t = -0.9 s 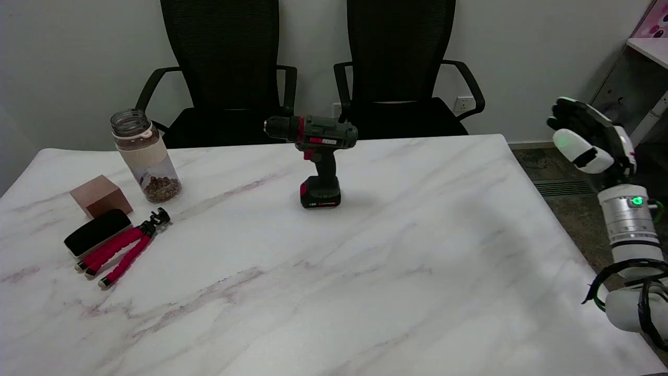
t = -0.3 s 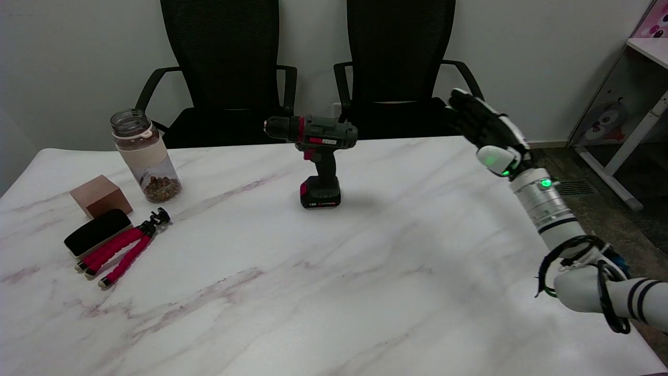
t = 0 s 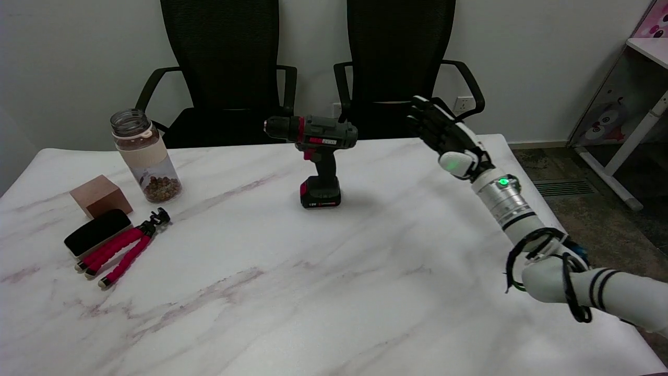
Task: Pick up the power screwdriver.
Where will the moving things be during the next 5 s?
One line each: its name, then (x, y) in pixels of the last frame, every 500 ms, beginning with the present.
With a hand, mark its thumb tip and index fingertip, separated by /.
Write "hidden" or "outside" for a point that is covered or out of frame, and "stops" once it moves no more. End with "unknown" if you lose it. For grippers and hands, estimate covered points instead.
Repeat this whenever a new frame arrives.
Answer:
white and black robot hand: (441, 159)/(413, 97) (388, 161)/(366, 109) (342, 167)/(331, 128) (323, 170)/(323, 133) (304, 174)/(314, 138) (299, 172)/(310, 143) (299, 165)/(308, 145) (301, 159)/(310, 145) (306, 157)/(312, 146) (312, 157)/(313, 147) (317, 156)/(312, 148)

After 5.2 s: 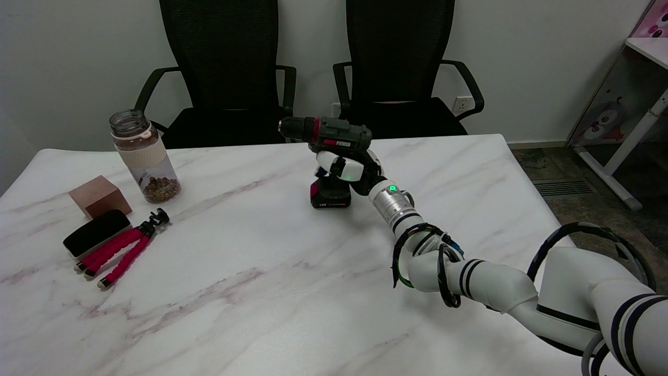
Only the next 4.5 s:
black and red power screwdriver: (329, 158) (331, 159) (328, 159) (327, 151) (322, 129) (313, 116) (305, 103) (306, 92) (310, 80) (309, 70)
white and black robot hand: (318, 156)/(312, 148) (315, 156)/(314, 148) (312, 155)/(312, 148) (308, 145)/(312, 137) (303, 123)/(309, 113) (308, 95)/(297, 101) (288, 83)/(288, 92) (280, 80)/(285, 80) (280, 75)/(289, 66) (280, 67)/(293, 56)

